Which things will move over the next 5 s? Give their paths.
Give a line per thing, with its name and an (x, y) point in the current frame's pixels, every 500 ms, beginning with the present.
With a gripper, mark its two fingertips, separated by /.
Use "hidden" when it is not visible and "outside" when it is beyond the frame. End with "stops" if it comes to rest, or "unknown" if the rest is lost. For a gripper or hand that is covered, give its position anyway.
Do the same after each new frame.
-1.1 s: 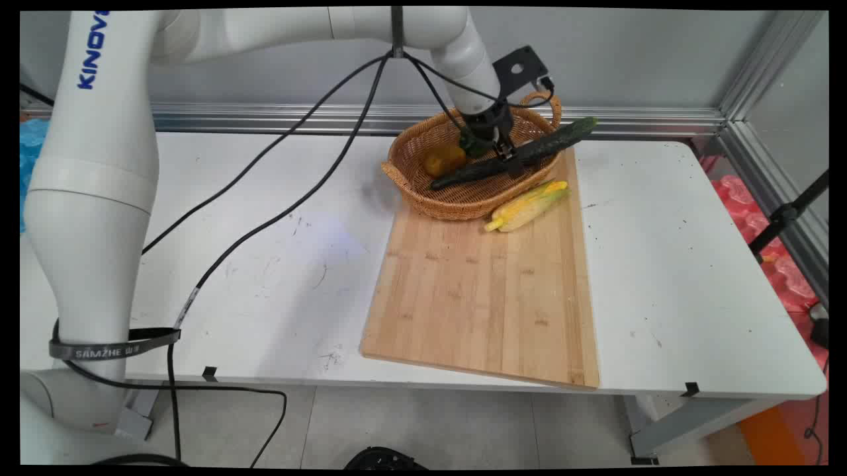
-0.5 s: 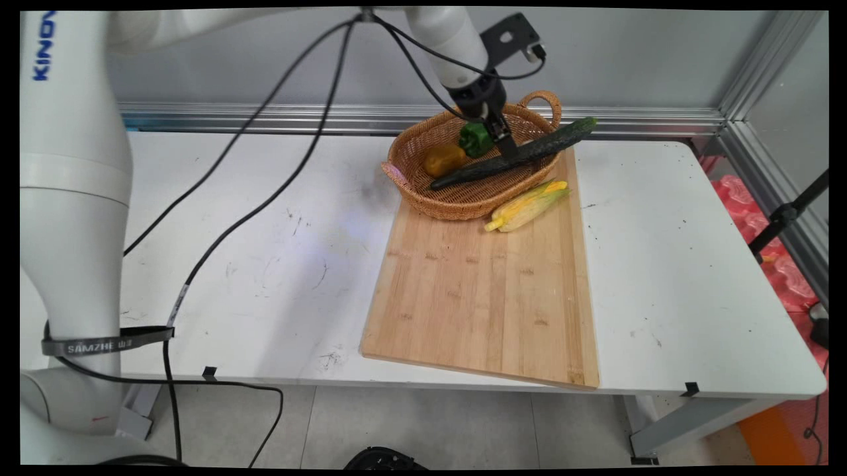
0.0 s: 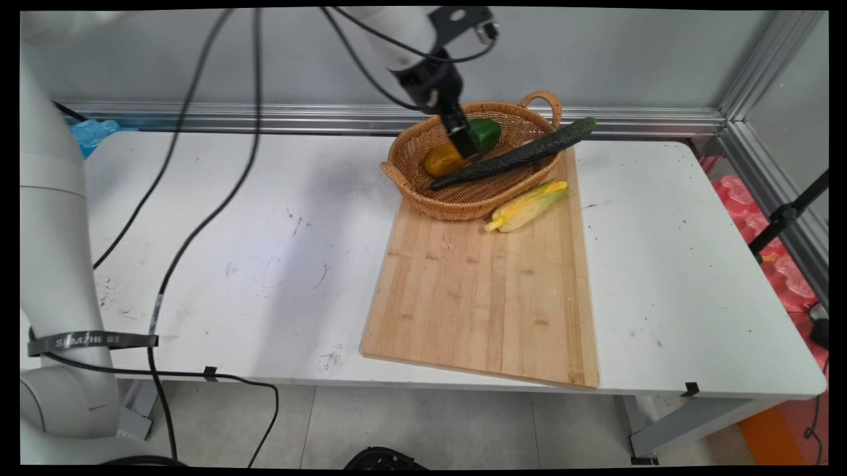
yellow-brown potato: (445, 160) (445, 160) (445, 160) (445, 160) (445, 160) (445, 160) (445, 160) (446, 156) (456, 147) (467, 138) (484, 169)
black two-finger gripper: (471, 155)/(467, 140) (428, 158)/(426, 143) (424, 152)/(423, 138) (424, 146)/(423, 133) (423, 139)/(423, 128) (447, 153)/(442, 141) (458, 169)/(447, 153) (457, 165)/(446, 149) (465, 158)/(455, 141) (474, 150)/(466, 131) (490, 183)/(485, 161)

